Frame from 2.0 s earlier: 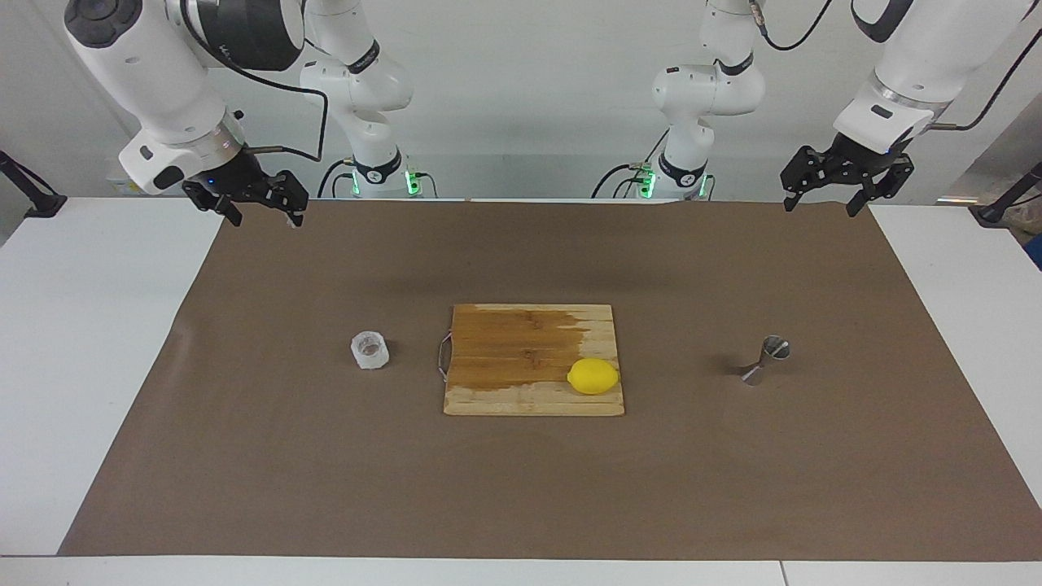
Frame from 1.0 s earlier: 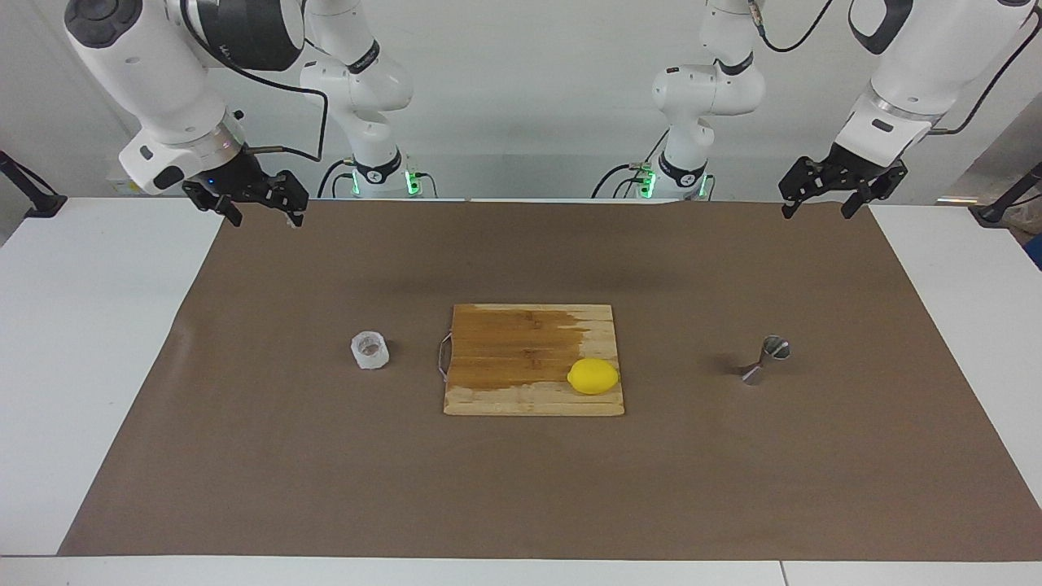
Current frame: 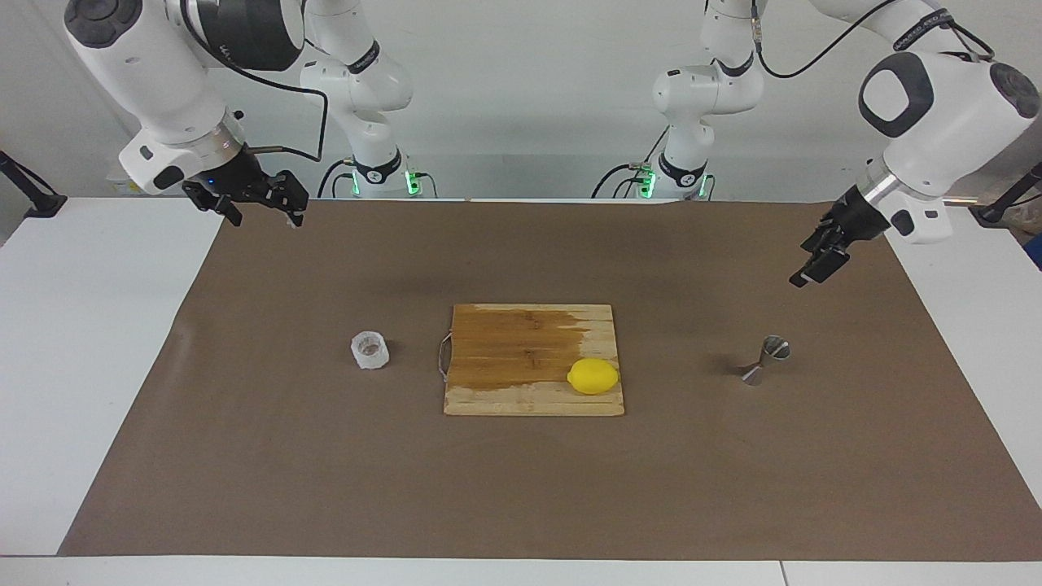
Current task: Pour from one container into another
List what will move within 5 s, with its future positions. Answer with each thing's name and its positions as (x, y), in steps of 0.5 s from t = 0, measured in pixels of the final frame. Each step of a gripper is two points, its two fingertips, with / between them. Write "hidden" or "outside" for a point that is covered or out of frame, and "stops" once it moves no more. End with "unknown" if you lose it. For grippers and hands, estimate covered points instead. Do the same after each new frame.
metal jigger: (765, 360) (765, 360) (765, 360) (765, 360) (765, 360) (765, 360) (765, 360) (765, 360) (774, 375) (769, 370) (714, 362)
robot's left gripper: (797, 281)/(807, 249) (838, 340)/(819, 299) (880, 380)/(847, 335) (856, 392)/(825, 349) (828, 379)/(802, 337) (805, 380)/(778, 340) (786, 395)/(756, 356) (791, 400)/(757, 362) (775, 391)/(766, 381) (772, 387)/(762, 378) (716, 380)/(706, 370)

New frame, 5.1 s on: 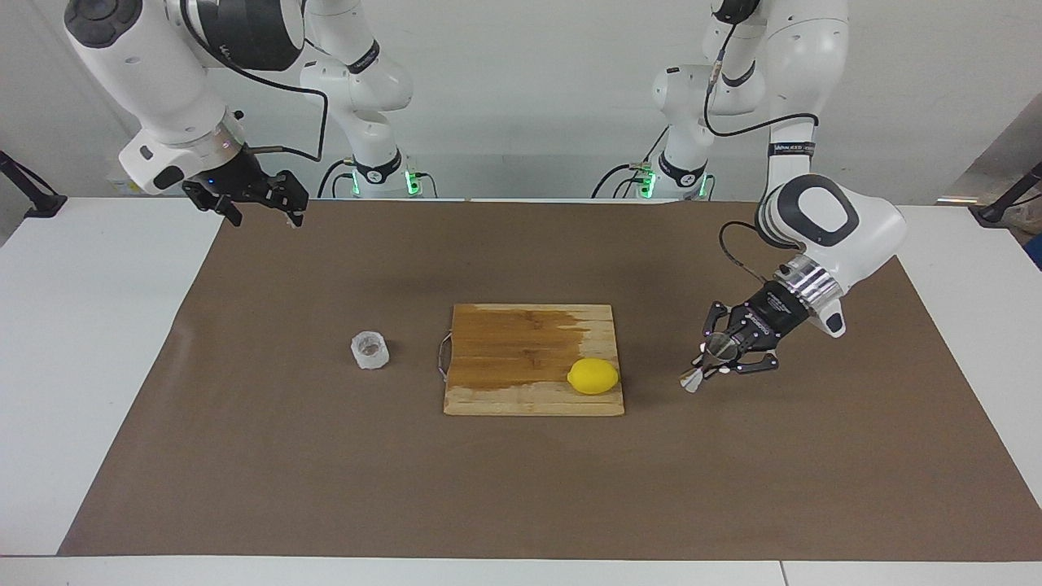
metal jigger: (707, 361) (604, 347) (571, 342) (539, 340) stops
robot's left gripper: (707, 378)/(698, 368) (605, 364)/(596, 355) (572, 358)/(563, 349) (540, 354)/(532, 346) (536, 361)/(528, 352) (554, 370)/(529, 347) (554, 351)/(518, 320) (541, 332)/(507, 301) (536, 327)/(514, 303) (531, 324)/(545, 308) (576, 295)/(622, 293)

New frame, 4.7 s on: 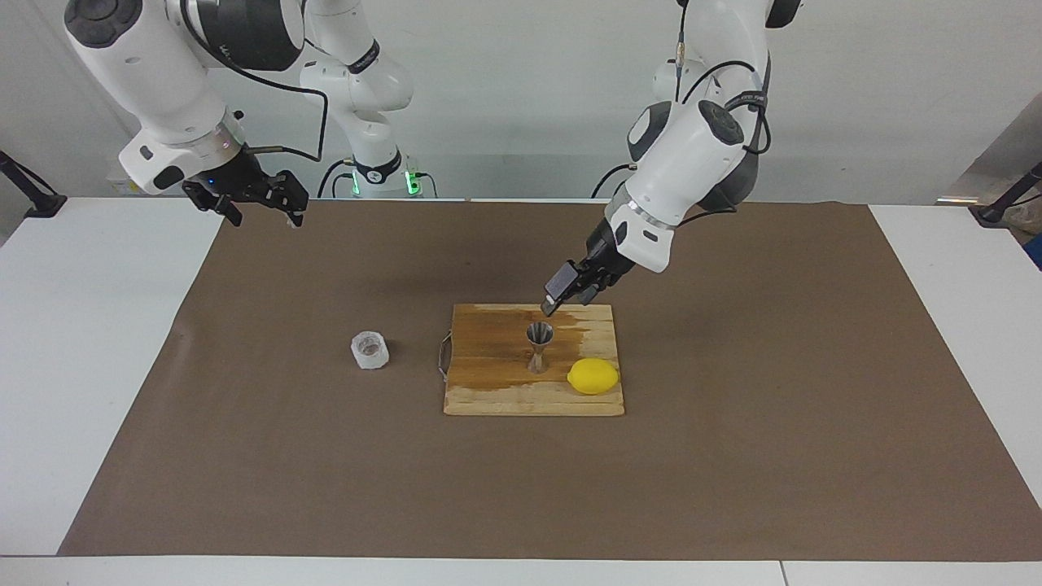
small clear cup: (370, 350) (370, 350) (370, 350) (370, 350) (370, 350) (370, 350) (370, 350) (370, 350) (370, 350) (370, 352) (392, 350)
robot's left gripper: (547, 312)/(580, 302) (607, 288)/(657, 288) (710, 244)/(761, 246) (775, 228)/(828, 227) (794, 217)/(849, 214) stops
robot's right gripper: (240, 221)/(297, 221) (240, 221)/(297, 221) (240, 221)/(297, 221) (241, 220)/(298, 220) (244, 250)/(298, 226) (290, 323)/(318, 281) (332, 342)/(346, 302) (353, 364)/(364, 326) (372, 369)/(383, 331) (375, 369)/(381, 348) (392, 369)/(398, 348)

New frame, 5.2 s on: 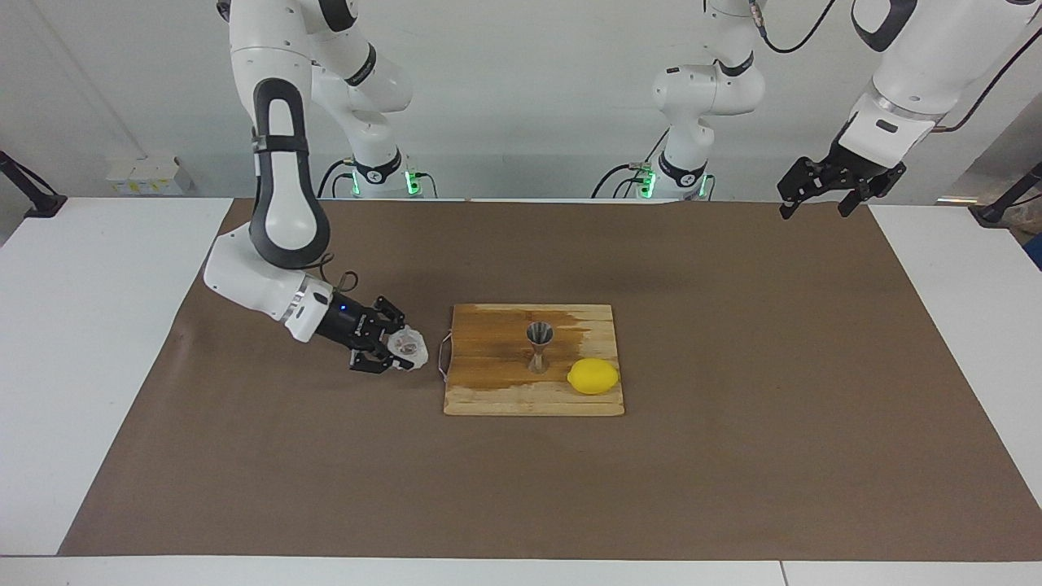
small clear cup: (407, 348) (480, 317) (506, 313) (517, 316) (518, 320) (516, 323) (515, 326) (515, 326) (500, 329) (449, 335) (391, 339)
robot's right gripper: (414, 365)/(420, 344) (481, 337)/(486, 314) (507, 331)/(510, 310) (516, 333)/(517, 314) (519, 339)/(519, 320) (518, 341)/(519, 322) (517, 343)/(516, 325) (511, 346)/(510, 328) (506, 346)/(508, 325) (455, 353)/(459, 331) (394, 356)/(399, 336)

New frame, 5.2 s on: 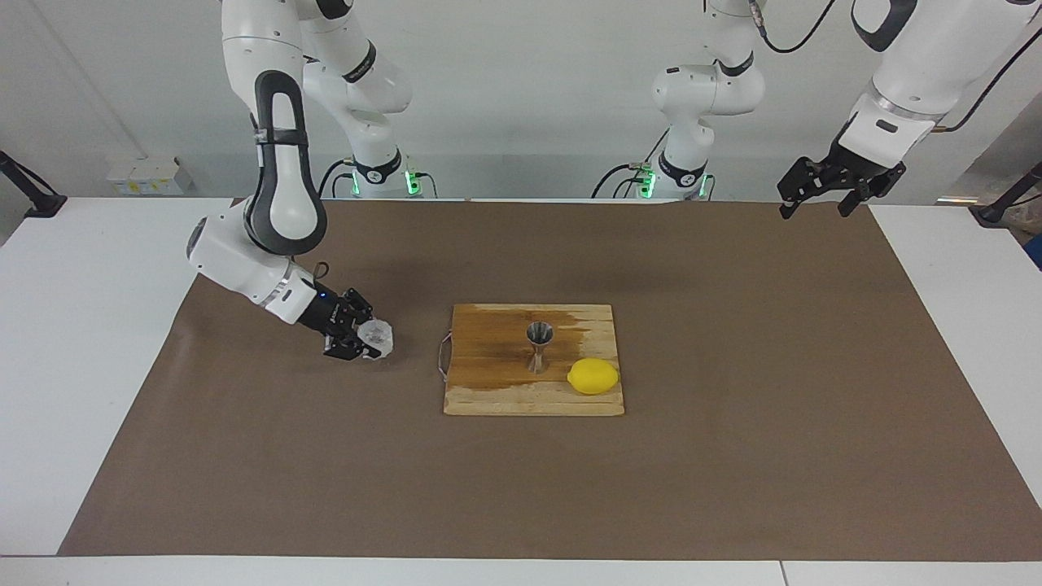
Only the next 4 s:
robot's right gripper: (380, 355)/(385, 335) (372, 364)/(380, 341) (352, 350)/(367, 311) (334, 333)/(362, 294) (300, 315)/(345, 292) (275, 256)/(331, 249) (254, 223)/(312, 221) (244, 220)/(303, 219) (228, 214)/(286, 215)

